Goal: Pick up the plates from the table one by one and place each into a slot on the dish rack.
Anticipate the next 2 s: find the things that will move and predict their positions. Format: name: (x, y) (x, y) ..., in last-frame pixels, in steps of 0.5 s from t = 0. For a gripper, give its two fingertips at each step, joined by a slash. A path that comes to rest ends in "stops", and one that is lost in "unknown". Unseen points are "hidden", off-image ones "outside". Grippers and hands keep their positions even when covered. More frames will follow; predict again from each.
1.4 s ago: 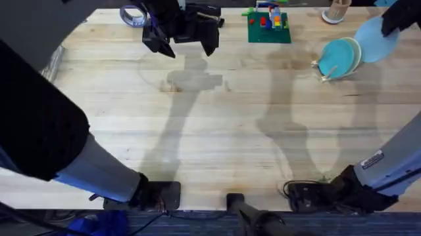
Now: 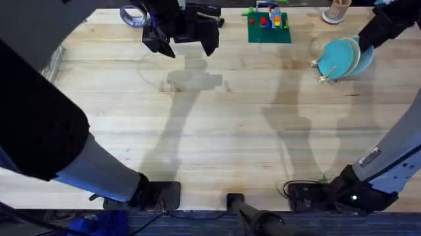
right gripper: (361, 52)/(365, 50) (360, 52)/(363, 50) (359, 51)/(365, 50) (378, 30)/(389, 28) outside

